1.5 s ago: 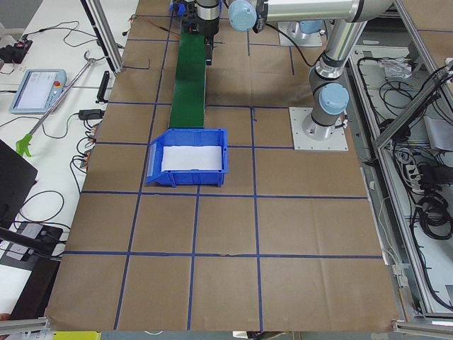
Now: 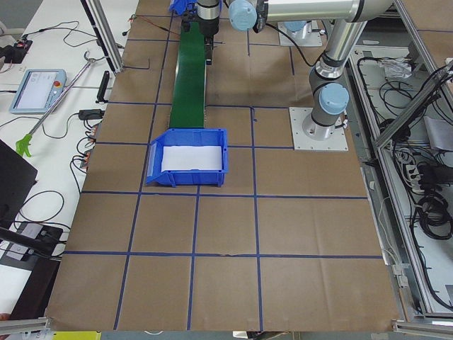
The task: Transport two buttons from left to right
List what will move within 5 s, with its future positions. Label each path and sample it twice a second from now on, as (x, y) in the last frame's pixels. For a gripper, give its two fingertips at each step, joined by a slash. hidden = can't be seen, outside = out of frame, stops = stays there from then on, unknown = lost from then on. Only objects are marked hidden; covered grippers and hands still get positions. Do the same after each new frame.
robot's right gripper: outside outside outside (195, 1)/outside (194, 0)/outside outside outside outside outside outside outside

